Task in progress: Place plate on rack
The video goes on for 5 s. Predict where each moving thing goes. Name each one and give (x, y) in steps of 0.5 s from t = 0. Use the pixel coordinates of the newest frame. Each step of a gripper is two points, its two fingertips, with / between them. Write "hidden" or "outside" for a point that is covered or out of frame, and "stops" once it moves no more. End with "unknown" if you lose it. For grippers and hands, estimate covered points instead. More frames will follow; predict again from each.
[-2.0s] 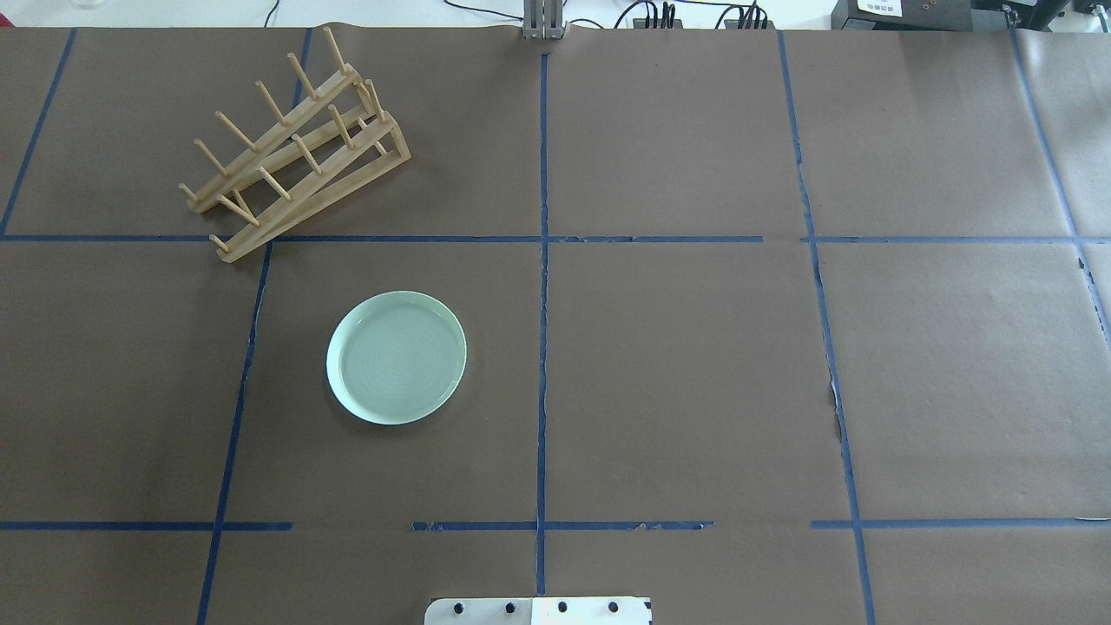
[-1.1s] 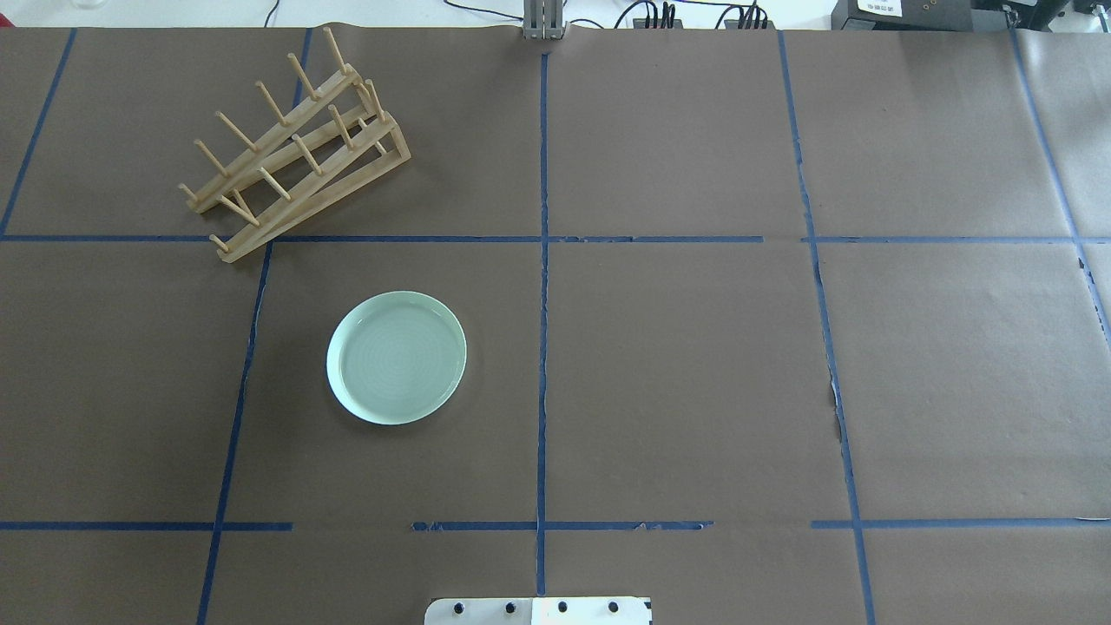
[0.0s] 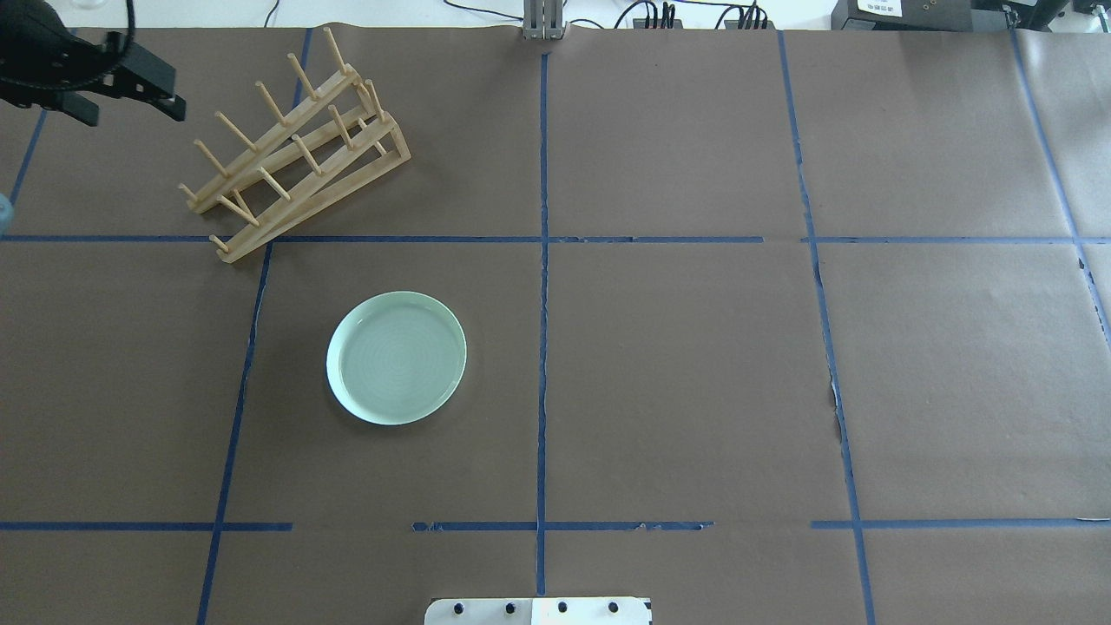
pale green plate: (396, 358) (396, 358) (396, 358) (396, 358) (396, 358) (396, 358) (393, 357) (386, 355) (339, 278) (301, 168) (313, 106)
robot's left gripper: (98, 117)/(180, 114) (268, 215)/(345, 208) (372, 281)/(443, 276) (411, 334)/(478, 330) (423, 354)/(487, 349) (429, 359)/(486, 355) (448, 358)/(470, 357) (452, 346)/(456, 345) (401, 243)/(403, 243) (354, 115)/(357, 114) (359, 42)/(361, 41)

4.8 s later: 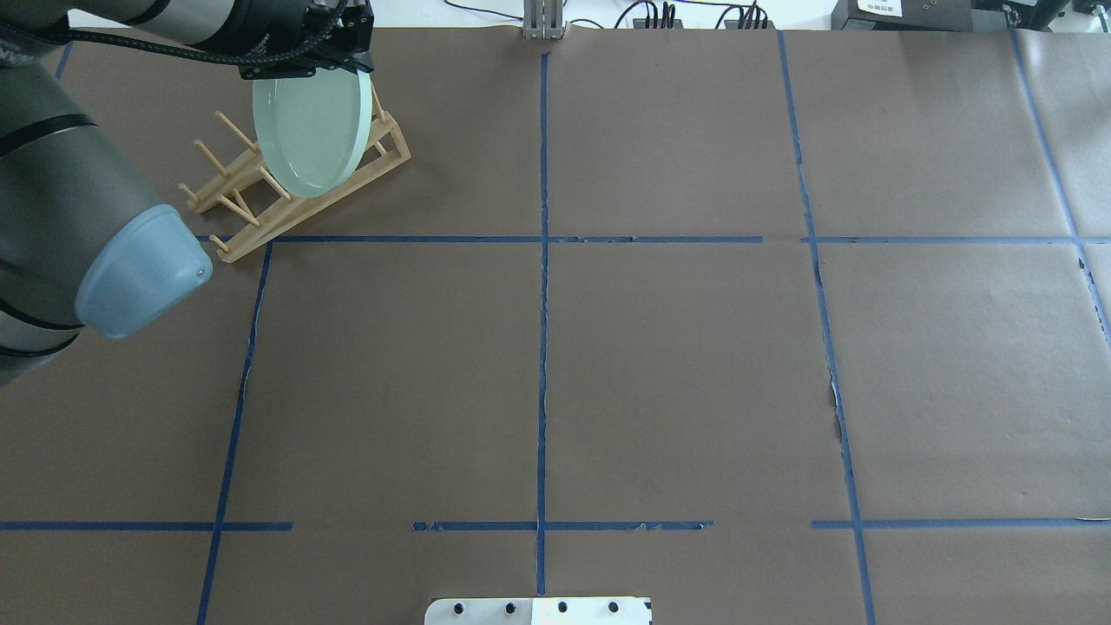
pale green plate: (312, 118) (315, 79) (318, 43) (301, 14) (297, 2) (306, 12) (313, 25) (317, 41) (322, 56) (323, 63) (325, 69)
robot's left gripper: (362, 61)/(365, 60) outside outside outside outside outside outside outside outside (302, 4)/(303, 2) (296, 23)/outside

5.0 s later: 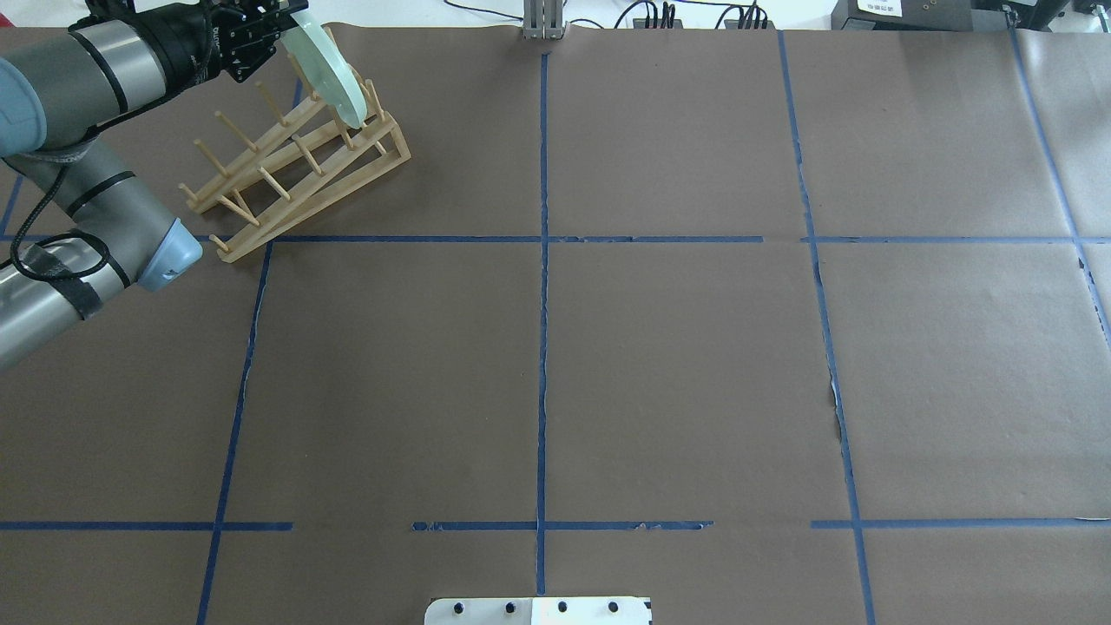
robot's left gripper: (297, 22)/outside (266, 33)/outside (170, 32)/(212, 4) (25, 17)/(91, 16) outside outside outside outside outside stops

